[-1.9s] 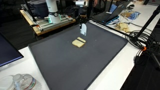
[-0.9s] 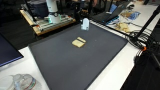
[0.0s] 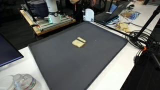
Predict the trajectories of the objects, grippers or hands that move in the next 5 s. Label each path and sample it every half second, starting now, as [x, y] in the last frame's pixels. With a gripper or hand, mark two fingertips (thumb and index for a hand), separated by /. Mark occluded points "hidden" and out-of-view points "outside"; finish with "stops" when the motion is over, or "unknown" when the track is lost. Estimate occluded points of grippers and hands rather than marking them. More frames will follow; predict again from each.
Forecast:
white plastic scraper blade: [88, 15] [86, 17] [83, 19] [81, 22] [82, 23] [82, 25] [82, 28] [82, 31] [81, 34] [79, 38] [79, 37]
person's hand: [92, 4]/[92, 6] [91, 4]/[92, 5] [90, 3]/[91, 5] [89, 3]/[90, 5] stops
gripper: [84, 15]/[84, 15] [81, 15]/[82, 15] [78, 19]/[78, 19] [77, 21]/[77, 20] [78, 22]/[78, 22] [76, 24]/[76, 24] [77, 28]/[77, 27] [78, 30]/[78, 30] [78, 32]/[78, 32] [76, 36]/[77, 36] [77, 35]/[77, 35]

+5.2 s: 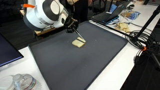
white plastic scraper blade: [80, 35] [78, 30] [78, 30] [77, 33] [78, 34] [75, 38] [75, 40] [75, 40] [75, 41] stops
gripper: [77, 33]/[77, 33] [75, 28]/[75, 27] [76, 28]/[76, 28] [75, 31]/[76, 31] [77, 32]/[77, 32] [74, 36]/[74, 35] [73, 37]/[74, 37] [74, 37]/[74, 37] [74, 38]/[74, 38] stops

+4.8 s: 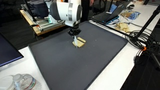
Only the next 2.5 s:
white plastic scraper blade: [76, 41] [76, 43] [76, 44] stops

